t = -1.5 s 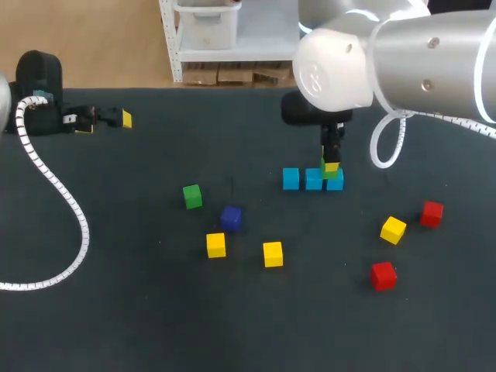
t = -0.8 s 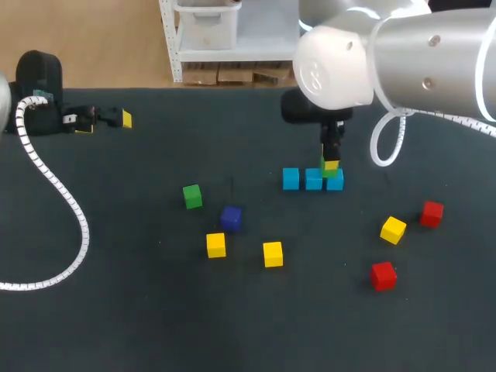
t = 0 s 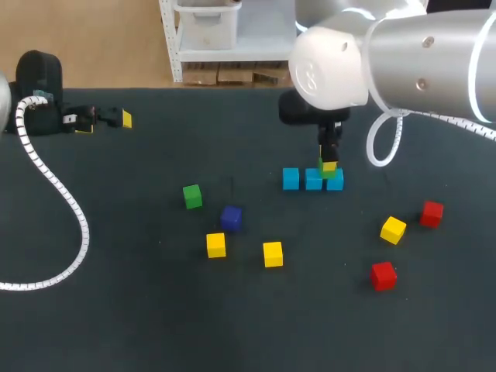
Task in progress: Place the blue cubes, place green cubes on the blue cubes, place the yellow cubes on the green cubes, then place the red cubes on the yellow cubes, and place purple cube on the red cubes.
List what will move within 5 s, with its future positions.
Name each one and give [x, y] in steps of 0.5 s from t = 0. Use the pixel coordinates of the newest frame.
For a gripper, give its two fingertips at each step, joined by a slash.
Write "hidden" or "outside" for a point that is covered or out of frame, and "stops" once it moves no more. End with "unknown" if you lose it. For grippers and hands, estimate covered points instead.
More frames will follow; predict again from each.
robot's right gripper: [330, 168]/[328, 159] [330, 175]/[325, 154] [334, 167]/[328, 137] [346, 154]/[342, 121] [354, 156]/[347, 125] [350, 155]/[344, 124] [368, 142]/[369, 109] [399, 135]/[414, 103] [426, 135]/[447, 104] [446, 135]/[472, 105] [452, 115]/[481, 84]

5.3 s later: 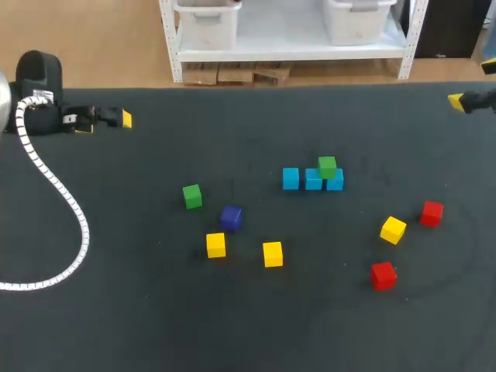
robot's left gripper: [91, 127]/[127, 123] [91, 127]/[127, 123] [91, 127]/[127, 123] [91, 127]/[127, 123] [90, 122]/[126, 118] [87, 112]/[126, 119] [129, 120]/[161, 147] [157, 136]/[180, 170] [171, 159]/[185, 192] [181, 170]/[191, 205] [182, 177]/[193, 210]
robot's right gripper: [454, 101]/[485, 70] [463, 86]/outside stops

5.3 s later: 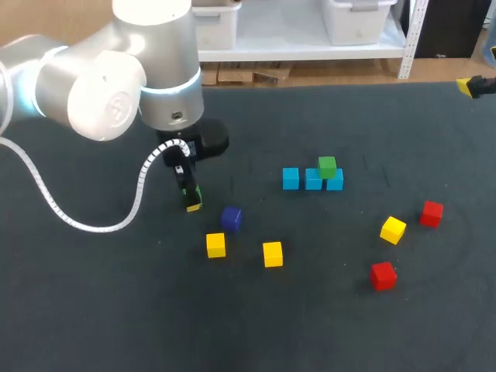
green cube: [192, 196] [193, 195] [193, 173] [219, 150] [224, 146] [230, 142] [236, 139] [259, 144] [281, 150] [299, 155] [300, 161]
robot's left gripper: [183, 181]/[192, 209] [187, 188]/[190, 199] [186, 167]/[188, 178] [212, 142]/[214, 154] [216, 130]/[220, 141] [215, 130]/[219, 142] [230, 131]/[230, 142] [271, 125]/[270, 136] [289, 138]/[289, 147] [294, 147]/[295, 156] [293, 154]/[294, 164]

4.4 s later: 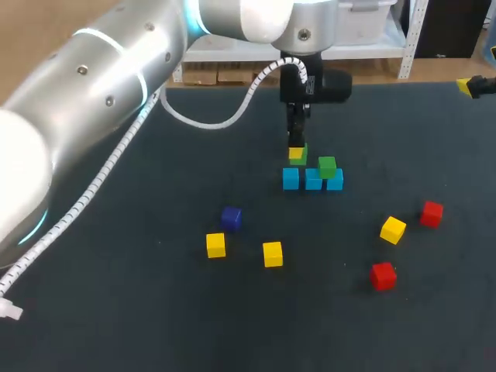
green cube: [298, 154] [300, 160] [301, 165] stops
robot's left gripper: [295, 146]/[296, 155] [294, 153]/[295, 162] [297, 158]/[297, 168] stops

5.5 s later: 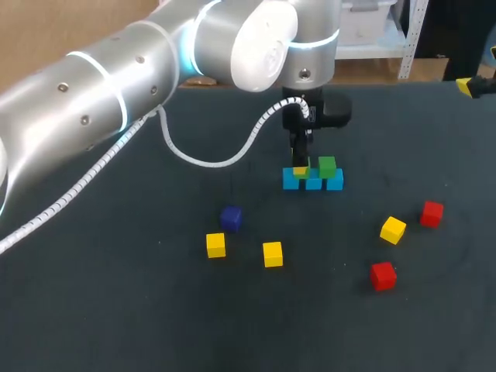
robot's left gripper: [299, 160]/[299, 171] [298, 159]/[299, 171] [297, 153]/[300, 179] [298, 144]/[300, 174] [279, 140]/[279, 171] [261, 140]/[261, 171] [240, 153]/[241, 186] [255, 170]/[255, 208] [265, 189]/[264, 228] [271, 213]/[263, 249] [273, 226]/[267, 259]

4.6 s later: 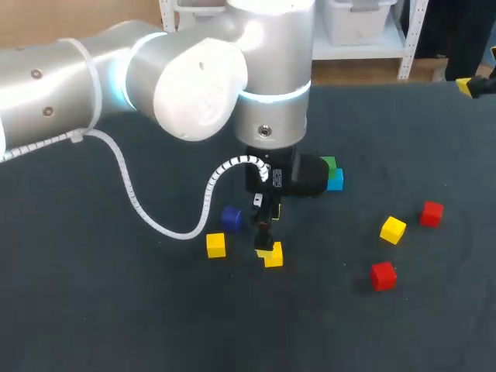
yellow cube: [273, 254] [273, 253] [274, 252] [274, 250] [271, 242] [264, 215] [280, 187] [295, 163] [308, 154] [315, 150] [318, 149]
robot's left gripper: [273, 216]/[265, 252] [272, 227]/[266, 260] [274, 231]/[269, 262] [272, 243]/[271, 254] [272, 236]/[271, 248] [259, 208]/[258, 220] [279, 174]/[277, 185] [292, 153]/[291, 165] [307, 144]/[305, 154] [315, 139]/[314, 149] [319, 140]/[317, 149]

